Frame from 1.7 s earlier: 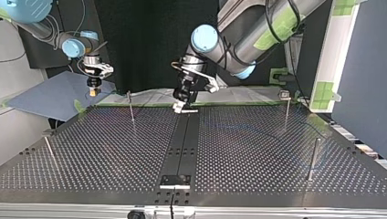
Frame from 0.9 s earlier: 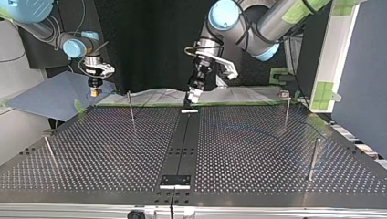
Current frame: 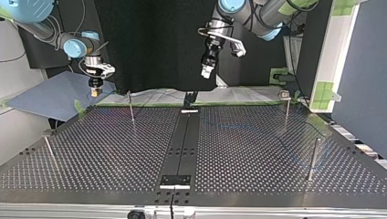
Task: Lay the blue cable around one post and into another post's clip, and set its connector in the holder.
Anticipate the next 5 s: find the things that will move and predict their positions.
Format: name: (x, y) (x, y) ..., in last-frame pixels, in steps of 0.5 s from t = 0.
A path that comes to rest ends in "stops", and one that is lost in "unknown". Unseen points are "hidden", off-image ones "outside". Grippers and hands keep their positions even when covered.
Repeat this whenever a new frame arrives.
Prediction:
blue cable: (235, 127) (235, 127) (235, 127) (235, 127) (230, 126) (229, 126) (230, 125) (229, 125) (227, 126) (223, 127) (220, 125)
robot's left gripper: (204, 76) (212, 61) (216, 52) (212, 58) stops
robot's right gripper: (97, 92) (97, 93) (96, 93) (96, 93) (82, 94) (79, 98) (83, 99) (83, 101) (80, 109) (73, 115) (62, 117)

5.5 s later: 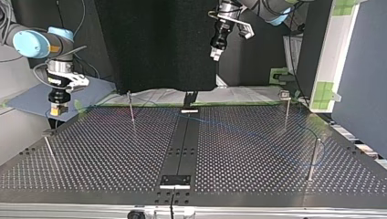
blue cable: (220, 123) (216, 121) (214, 120) stops
robot's right gripper: (59, 110) (44, 113) (39, 112) (42, 115) (47, 120) (49, 122) (52, 123) (52, 124) (49, 125) (51, 124) (47, 125)

